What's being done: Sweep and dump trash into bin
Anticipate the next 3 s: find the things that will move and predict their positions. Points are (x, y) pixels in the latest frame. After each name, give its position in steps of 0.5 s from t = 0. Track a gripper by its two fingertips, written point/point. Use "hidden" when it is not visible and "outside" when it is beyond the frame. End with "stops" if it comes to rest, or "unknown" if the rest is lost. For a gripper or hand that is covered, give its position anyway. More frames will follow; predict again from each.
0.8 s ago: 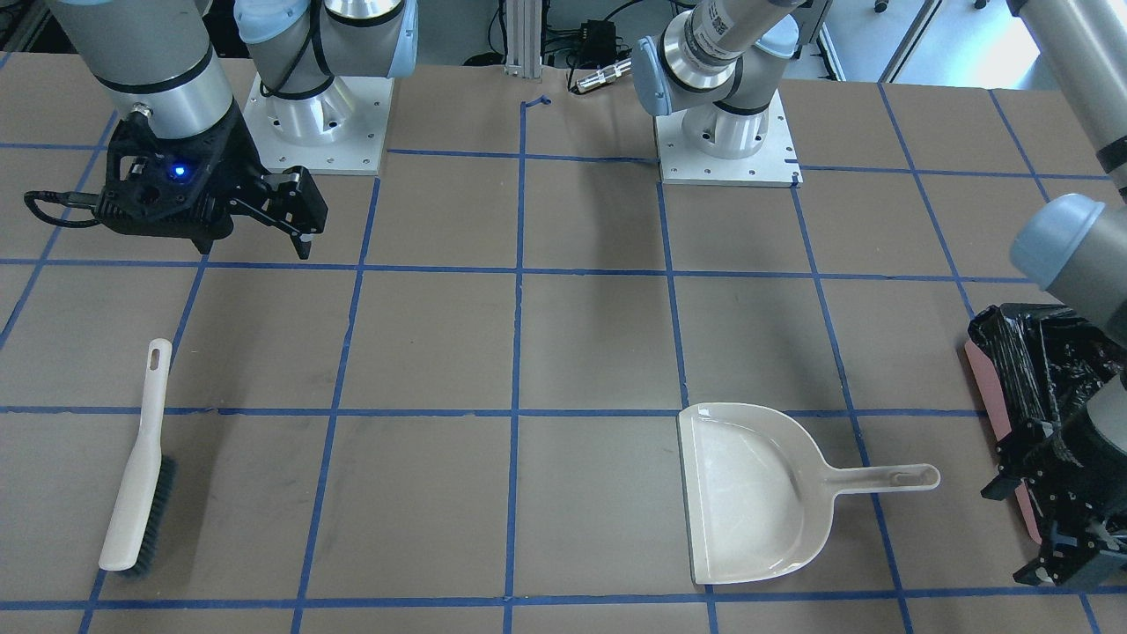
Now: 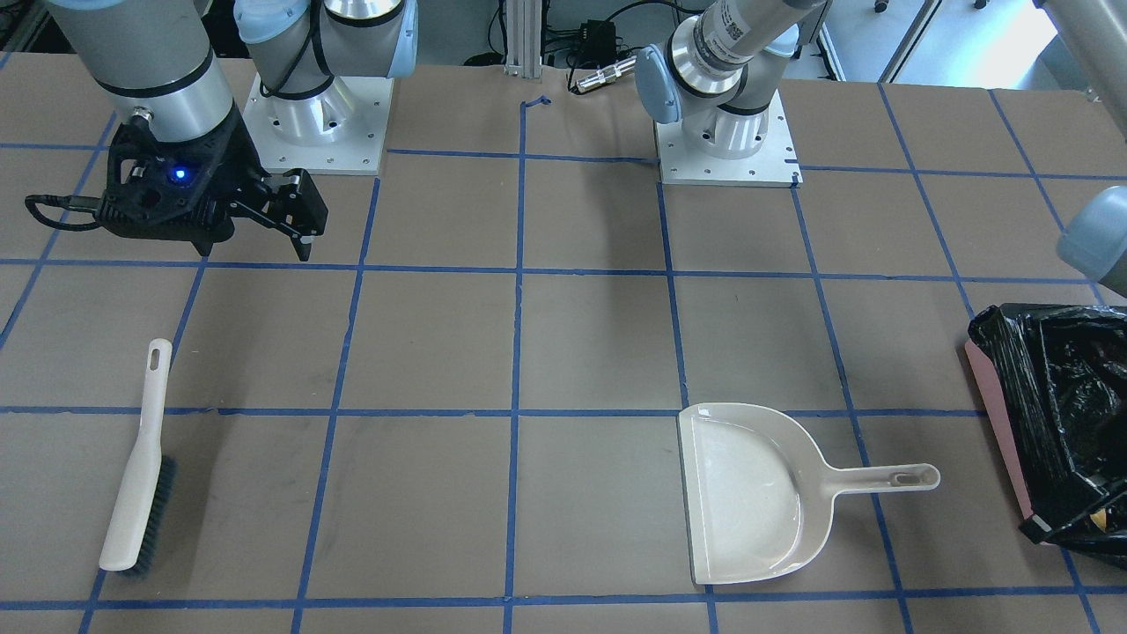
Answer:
robot's left gripper: (1074, 510)/(1028, 537) (1121, 476)/(1054, 480) outside/(1106, 420) outside/(1094, 375) (1116, 313)/(1027, 322) (963, 278)/(877, 285) (852, 254)/(767, 256)
robot's right gripper: (304, 254)/(214, 250) (303, 253)/(214, 248) (308, 250)/(219, 246) (323, 234)/(235, 233) (321, 203)/(232, 201) (323, 211)/(235, 209) (326, 224)/(238, 222)

